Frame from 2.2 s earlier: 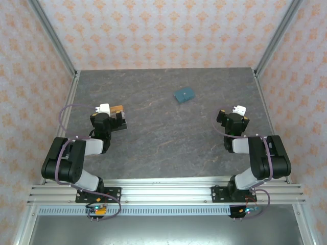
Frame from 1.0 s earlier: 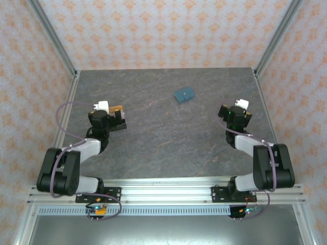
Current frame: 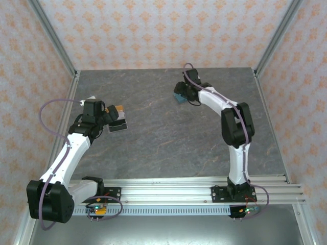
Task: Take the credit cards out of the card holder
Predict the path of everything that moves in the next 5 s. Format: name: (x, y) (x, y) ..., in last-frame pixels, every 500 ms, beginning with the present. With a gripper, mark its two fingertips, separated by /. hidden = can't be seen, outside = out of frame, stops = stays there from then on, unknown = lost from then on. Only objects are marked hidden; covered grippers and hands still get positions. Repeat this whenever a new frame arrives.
teal card holder: (184, 95) (184, 95) (184, 113) (183, 118) (183, 123) (174, 131) stops
robot's left gripper: (94, 119)/(112, 111) (97, 121)/(115, 113) (102, 121)/(119, 113) (123, 121)/(140, 116) (136, 125)/(151, 121) (146, 130)/(157, 126) (156, 134)/(163, 131) (160, 135)/(166, 132) (167, 132)/(171, 130) (169, 131)/(170, 130) (169, 131)/(170, 131)
robot's right gripper: (178, 90)/(187, 94) (172, 90)/(180, 93) (174, 111)/(183, 113) (181, 114)/(192, 117) (186, 119)/(193, 121) (172, 129)/(181, 129) (177, 130)/(183, 131) (178, 133)/(183, 134) (178, 133)/(183, 134) (180, 127)/(185, 128) (174, 131)/(179, 133)

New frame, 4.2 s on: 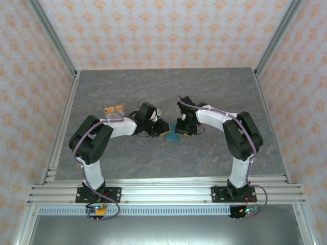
robot's right gripper: (178, 133)/(183, 134) (176, 127)/(181, 129) (174, 132)/(179, 133) (175, 130)/(180, 131) (178, 129)/(182, 130) (173, 129)/(179, 131) (175, 131)/(179, 132) (177, 131)/(181, 132) (182, 130)/(188, 130) (171, 132)/(178, 131) (172, 133)/(177, 132)

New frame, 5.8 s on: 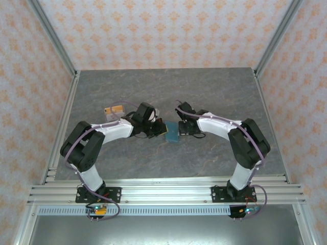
robot's left gripper: (167, 131)/(167, 131) (166, 132)/(166, 132) (166, 133)/(166, 133) (166, 132)/(166, 132) (161, 135)/(168, 132) (146, 125)/(162, 120) (139, 125)/(156, 121) (151, 129)/(159, 126) (171, 126)/(175, 125) (176, 130)/(178, 130) (175, 130)/(177, 129)
robot's right gripper: (186, 130)/(187, 130) (181, 130)/(187, 131) (176, 126)/(185, 127) (179, 132)/(184, 132) (180, 132)/(181, 132) (174, 122)/(175, 122) (168, 123)/(169, 124) (179, 122)/(180, 123) (188, 126)/(189, 126) (187, 124)/(192, 125) (184, 132)/(187, 133)

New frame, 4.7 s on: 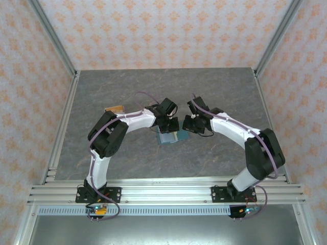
robot's left gripper: (176, 130)/(178, 130) (170, 126)/(176, 125) (160, 131)/(169, 128) (160, 133)/(169, 131) (163, 133)/(171, 130) (173, 130)/(180, 127) (177, 131)/(184, 128) (170, 124)/(175, 122) (159, 134)/(165, 132) (161, 135)/(166, 133) (163, 134)/(168, 132)
robot's right gripper: (185, 127)/(188, 128) (185, 134)/(188, 134) (186, 134)/(189, 135) (186, 134)/(189, 135) (186, 134)/(189, 135) (186, 134)/(189, 135) (188, 130)/(190, 131) (183, 133)/(185, 134) stops

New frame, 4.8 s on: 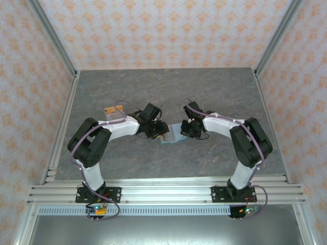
robot's left gripper: (162, 135)/(167, 132) (168, 133)/(172, 130) (178, 127)/(182, 124) (164, 124)/(167, 122) (159, 133)/(161, 132) (160, 134)/(161, 133) (160, 134)/(161, 133) (159, 133)/(161, 132) (160, 132)/(162, 131) stops
robot's right gripper: (184, 133)/(186, 134) (184, 133)/(186, 134) (189, 132)/(192, 133) (177, 127)/(180, 128) (172, 131)/(175, 132) stops

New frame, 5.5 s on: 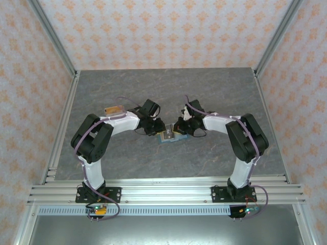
black credit card: (169, 132) (170, 131) (170, 131) (170, 131) (170, 131) (171, 131) (172, 130) (173, 130) (175, 129) (175, 125) (171, 108)
robot's left gripper: (162, 132)/(164, 131) (162, 131)/(164, 130) (165, 133)/(167, 132) (165, 133)/(166, 132) (166, 133)/(167, 132) (166, 133)/(167, 132) (164, 132)/(168, 130) (165, 133)/(166, 132) (166, 132)/(167, 132) (161, 127)/(167, 124) (159, 115)/(165, 111)
robot's right gripper: (174, 131)/(174, 131) (175, 130)/(176, 130) (175, 130)/(175, 130) (173, 130)/(174, 131) (173, 130)/(175, 131) (173, 131)/(175, 131) (176, 130)/(176, 130) (174, 129)/(175, 129) (173, 130)/(175, 131) (180, 126)/(180, 126) (174, 109)/(174, 109)

